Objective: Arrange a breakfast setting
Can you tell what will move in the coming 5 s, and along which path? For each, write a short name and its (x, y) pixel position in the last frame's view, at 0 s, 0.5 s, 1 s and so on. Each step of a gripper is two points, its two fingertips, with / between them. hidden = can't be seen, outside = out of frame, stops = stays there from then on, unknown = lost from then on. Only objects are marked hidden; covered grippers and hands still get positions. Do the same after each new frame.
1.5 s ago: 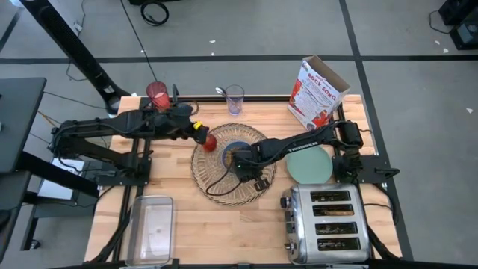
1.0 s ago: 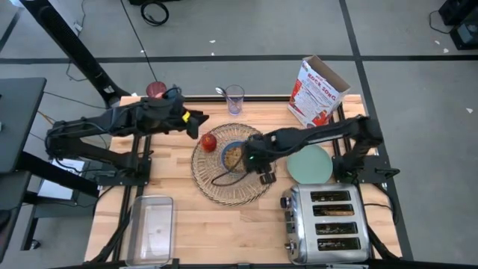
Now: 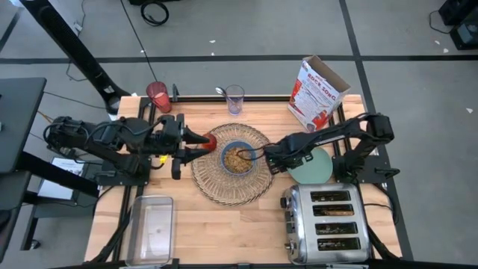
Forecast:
mint green plate: (309, 164) (283, 166) (257, 168) (232, 170) (220, 184) (210, 194) (208, 188) stops
robot's left gripper: (211, 141)/(211, 151) (211, 142)/(211, 151) (210, 141)/(211, 151) (186, 122)/(186, 131) (177, 115)/(178, 123) (179, 117)/(180, 125) (179, 117)/(180, 125) (179, 117)/(180, 125) (184, 100)/(189, 106) (203, 93)/(212, 95) (214, 91)/(221, 88)
robot's right gripper: (284, 169)/(291, 166) (288, 169)/(289, 169) (273, 149)/(273, 149) (247, 191)/(247, 191) (231, 213)/(230, 213) (229, 206)/(228, 205) (227, 200)/(225, 198) (229, 195)/(225, 188) (233, 128)/(236, 116) (247, 103)/(252, 88) (261, 97)/(267, 83)

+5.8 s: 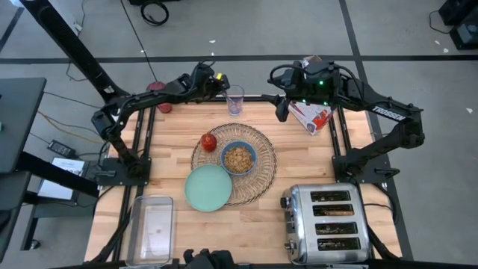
spoon with orange handle: (228, 99) (229, 98) (226, 106) (224, 113) (222, 121) (224, 154) (229, 164) (229, 164) (241, 157) (260, 151) (267, 155)
robot's left gripper: (222, 90)/(225, 89) (225, 87)/(225, 87) (227, 83)/(227, 82) (225, 75)/(226, 75) (224, 118)/(224, 119) (223, 162)/(223, 162) (224, 170)/(223, 170) (224, 168)/(224, 168) (225, 167)/(223, 167) (206, 133)/(202, 143) (185, 120)/(187, 132)
robot's right gripper: (261, 95)/(267, 81) (261, 95)/(267, 81) (262, 94)/(267, 80) (261, 96)/(266, 81) (262, 126)/(259, 112) (255, 157)/(251, 146) (241, 170)/(237, 160) (238, 166)/(236, 161) (237, 162)/(237, 162) (258, 146)/(259, 145) (267, 151)/(267, 151)

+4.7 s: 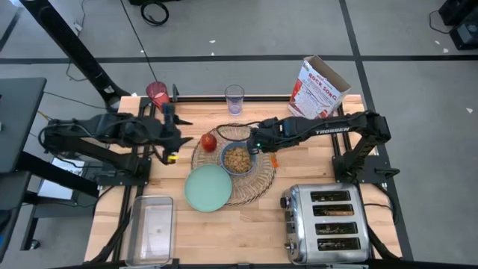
spoon with orange handle: (267, 149) (267, 158) (266, 164) stops
robot's left gripper: (194, 124)/(194, 137) (183, 119)/(185, 132) (184, 120)/(186, 132) (184, 120)/(186, 132) (184, 118)/(187, 130) (189, 125)/(191, 136) stops
robot's right gripper: (264, 146)/(264, 146) (266, 156)/(267, 156) (264, 161)/(265, 161) (263, 162)/(265, 162) (265, 152)/(267, 152) (276, 166)/(277, 164) (337, 204)/(336, 198) (339, 220)/(338, 211) (342, 214)/(341, 208) (339, 215)/(339, 212) (343, 215)/(343, 215)

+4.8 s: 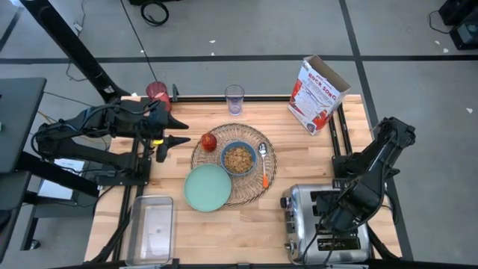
slice of toast: hidden (326, 210) (271, 195) (225, 183) (217, 185) (208, 187) stops
red translucent cup: (159, 97) (159, 97) (159, 97) (159, 97) (159, 97) (159, 97) (159, 97) (159, 97) (159, 97) (159, 98) (169, 95)
robot's left gripper: (190, 128)/(191, 139) (190, 127)/(191, 138) (178, 126)/(178, 137) (166, 138)/(165, 147) (164, 140)/(164, 148) (165, 136)/(166, 144) (170, 114)/(176, 120) (162, 93)/(171, 96) (162, 92)/(171, 94) (166, 94)/(168, 95) (174, 96)/(174, 96)
robot's right gripper: (341, 215)/(341, 215) (334, 212)/(334, 211) (273, 187)/(273, 186) (226, 181)/(226, 181) (211, 184)/(211, 184) (213, 189)/(211, 186) (221, 184)/(216, 175) (246, 141)/(247, 127) (278, 118)/(283, 103) (294, 99)/(299, 85) (298, 89)/(304, 75)

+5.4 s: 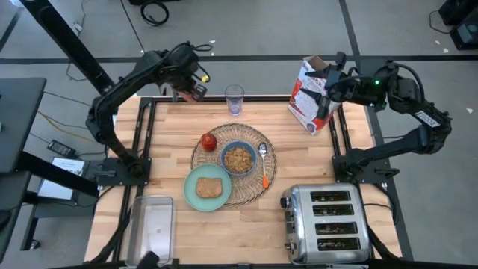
red translucent cup: (186, 87) (216, 95) (234, 102) (244, 104) (255, 107) stops
robot's left gripper: (190, 88)/(190, 88) (214, 98)/(214, 98) (240, 108)/(240, 108) (248, 118)/(248, 119) (248, 117)/(247, 117) (245, 116)/(245, 116) stops
robot's right gripper: (299, 89)/(304, 75) (299, 85)/(305, 72) (294, 86)/(299, 74) (289, 88)/(294, 76) (275, 97)/(280, 86) (269, 97)/(274, 86) stops

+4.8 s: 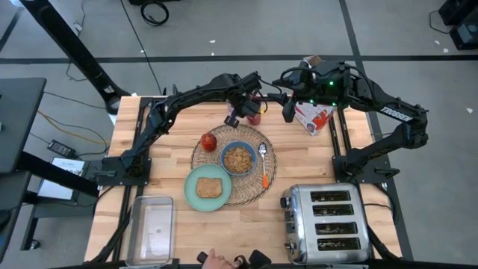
robot's left gripper: (247, 114)/(246, 115) (248, 112)/(247, 113) (247, 113)/(247, 114) (245, 113)/(244, 114) (247, 112)/(246, 114) (250, 110)/(248, 115) (249, 107)/(247, 112) (237, 112)/(236, 115) (230, 125)/(230, 125) (222, 135)/(222, 135) (186, 132)/(186, 133)
robot's right gripper: (267, 94)/(272, 83) (267, 94)/(272, 83) (267, 94)/(272, 83) (266, 92)/(271, 81) (266, 93)/(271, 81) (266, 93)/(271, 81) (266, 89)/(271, 77) (255, 96)/(255, 93) (273, 114)/(273, 113) (279, 130)/(278, 128) (285, 128)/(285, 126)

